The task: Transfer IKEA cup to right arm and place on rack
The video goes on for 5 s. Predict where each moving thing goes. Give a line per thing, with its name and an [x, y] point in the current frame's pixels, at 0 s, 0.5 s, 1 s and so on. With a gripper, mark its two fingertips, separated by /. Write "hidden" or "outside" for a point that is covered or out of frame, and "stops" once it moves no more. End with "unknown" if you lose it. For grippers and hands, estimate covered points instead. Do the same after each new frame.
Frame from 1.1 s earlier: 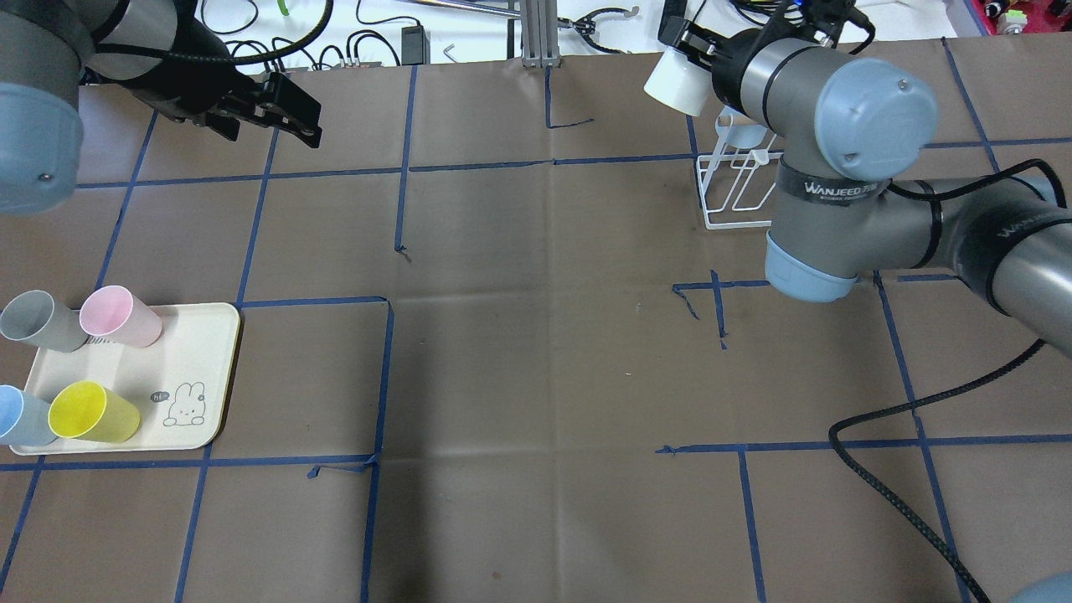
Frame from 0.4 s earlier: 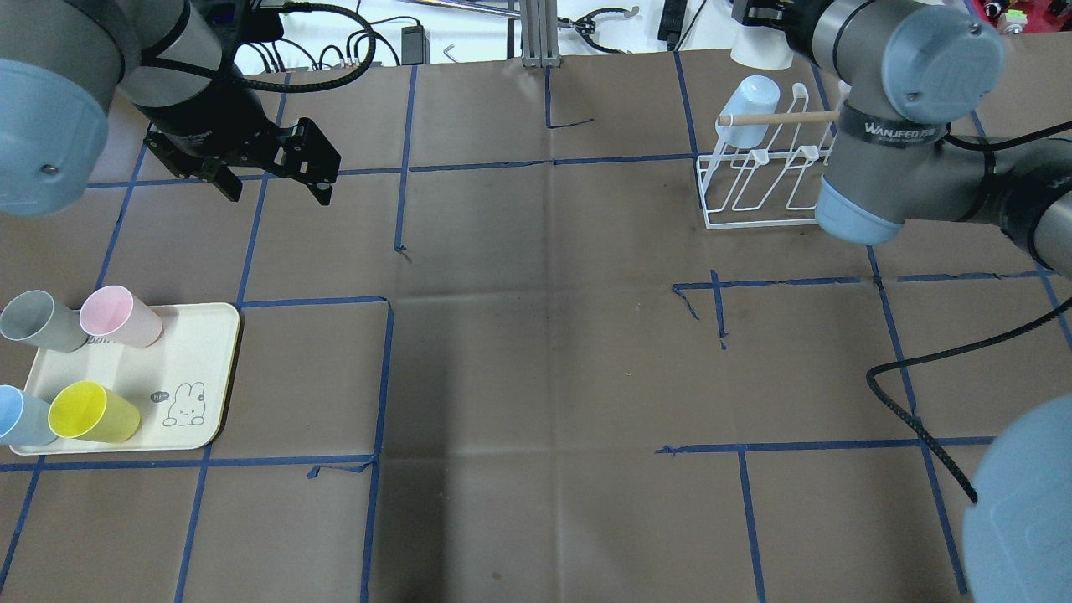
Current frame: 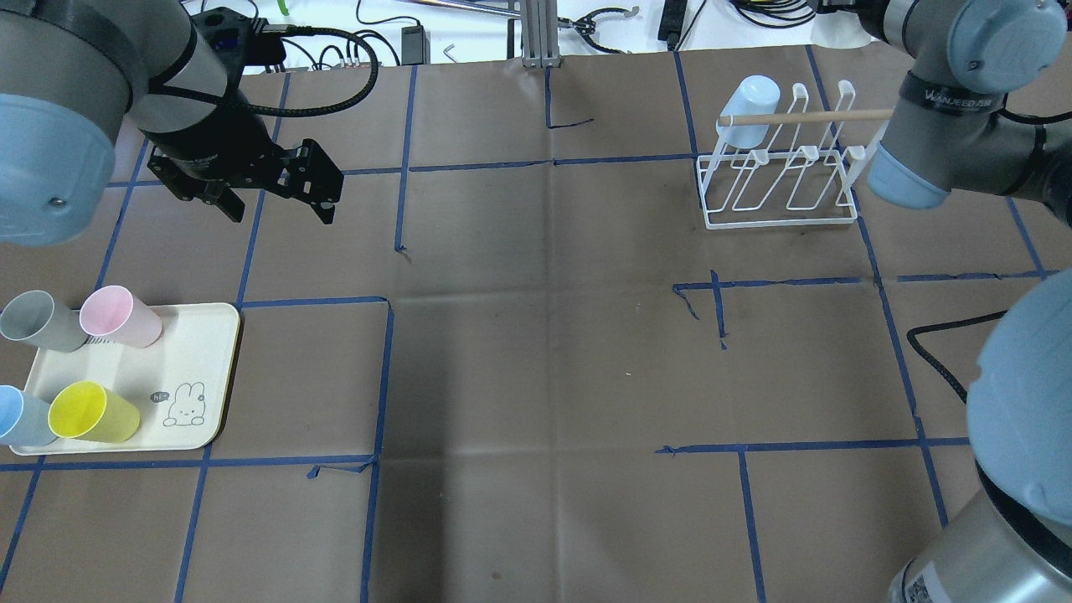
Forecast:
white cup: [841, 27] [850, 30] [848, 52] [849, 79] [836, 111] [831, 112] [831, 112] [831, 112] [831, 112] hidden hidden
robot's right gripper: outside outside [834, 12]/[881, 9] [834, 37]/[881, 35] [831, 51]/[887, 49] [834, 38]/[901, 36] outside outside [775, 59]/[852, 57] [734, 132]/[817, 134] [706, 183]/[796, 178]

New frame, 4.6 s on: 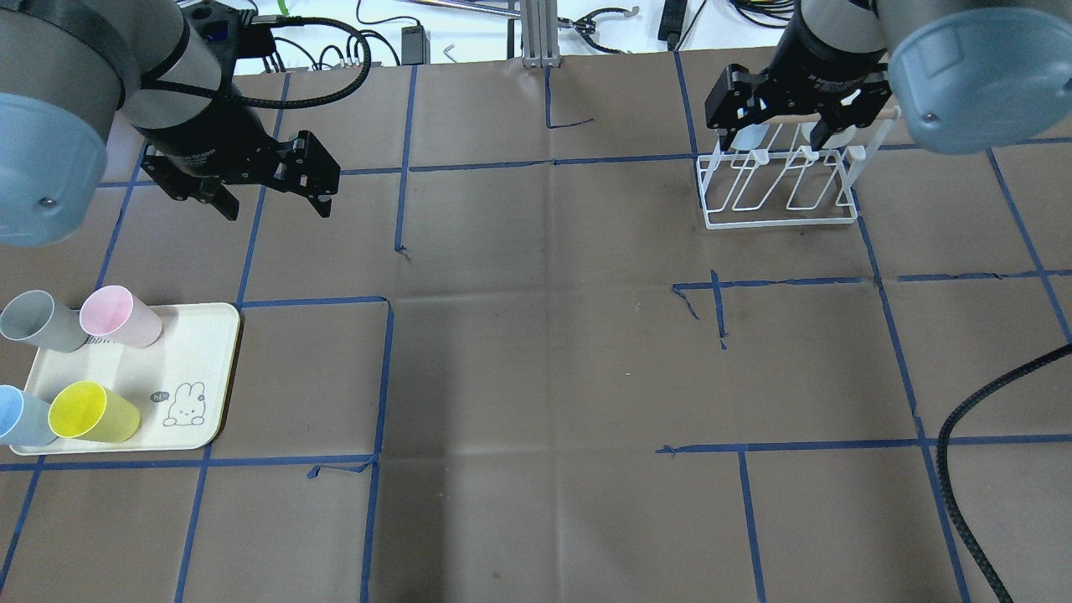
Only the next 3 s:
robot's right gripper: [727, 140]/[810, 141] [711, 184]/[801, 180] [757, 197]/[853, 198] [758, 203]/[853, 204] [748, 206]/[842, 206] stops

